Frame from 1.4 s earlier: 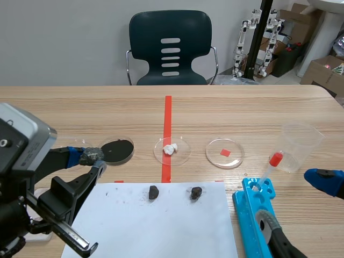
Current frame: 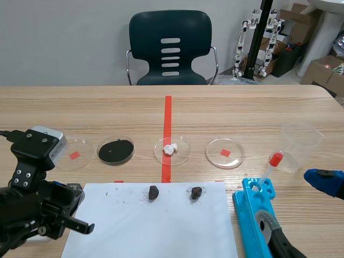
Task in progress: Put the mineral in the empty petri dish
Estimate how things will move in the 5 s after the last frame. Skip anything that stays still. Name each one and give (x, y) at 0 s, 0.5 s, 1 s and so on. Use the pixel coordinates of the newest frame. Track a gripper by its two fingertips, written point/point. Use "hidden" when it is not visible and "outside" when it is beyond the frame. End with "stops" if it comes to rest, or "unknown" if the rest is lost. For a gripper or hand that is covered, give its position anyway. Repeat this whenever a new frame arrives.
dark gray mineral: (73, 191) hidden hidden hidden hidden hidden hidden (75, 152) stops
robot's left gripper: (71, 190)/(79, 192) (56, 152)/(64, 153) (55, 134)/(63, 134) (65, 144)/(72, 144) (65, 144)/(71, 144) (73, 146)/(80, 145) (72, 151)/(80, 151) (61, 149)/(89, 147) (47, 148)/(87, 143) stops

